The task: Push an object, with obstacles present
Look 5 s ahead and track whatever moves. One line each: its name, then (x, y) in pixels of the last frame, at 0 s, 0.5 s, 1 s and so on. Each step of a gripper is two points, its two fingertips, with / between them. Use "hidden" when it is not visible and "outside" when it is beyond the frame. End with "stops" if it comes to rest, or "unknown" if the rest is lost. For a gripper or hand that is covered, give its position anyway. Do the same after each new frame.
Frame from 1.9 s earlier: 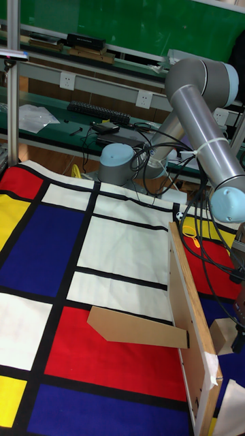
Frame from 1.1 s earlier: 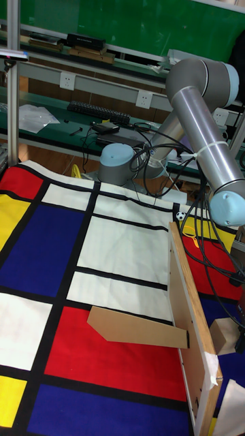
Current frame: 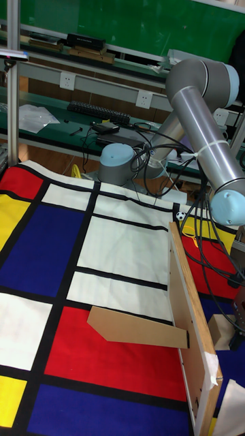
wooden block: (223, 332) (224, 331) (224, 331) (223, 329) (222, 326) (220, 321) (219, 315) (218, 309) (218, 303) (218, 300) (218, 297)
robot gripper: (230, 346)/(235, 349) (232, 345)/(237, 348) (230, 342)/(235, 346) (230, 340)/(234, 343) (228, 337)/(232, 341) (225, 332)/(229, 336) (223, 326)/(227, 330) (222, 319)/(225, 323) (221, 312)/(224, 317) outside outside

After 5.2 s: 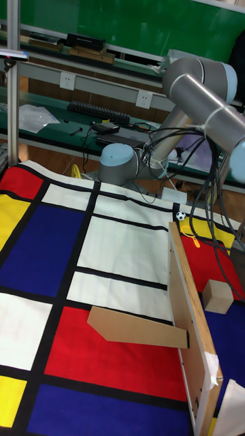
robot gripper: outside outside outside outside outside outside outside (217, 254)/(224, 253) (211, 255)/(219, 255) (203, 257)/(212, 257) (176, 261)/(185, 260)

